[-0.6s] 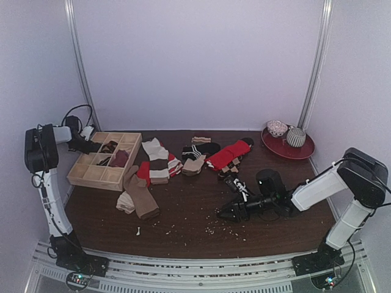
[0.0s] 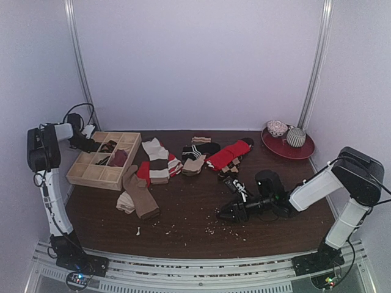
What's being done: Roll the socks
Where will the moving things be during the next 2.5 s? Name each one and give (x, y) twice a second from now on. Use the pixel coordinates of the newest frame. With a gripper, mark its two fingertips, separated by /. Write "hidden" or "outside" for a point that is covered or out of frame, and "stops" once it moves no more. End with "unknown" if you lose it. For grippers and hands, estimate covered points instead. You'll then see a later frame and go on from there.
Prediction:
left gripper: (95, 150)/(98, 145) (89, 147)/(93, 143) (83, 140)/(87, 136) (86, 143)/(89, 140) (93, 149)/(96, 147) (93, 149)/(96, 147)

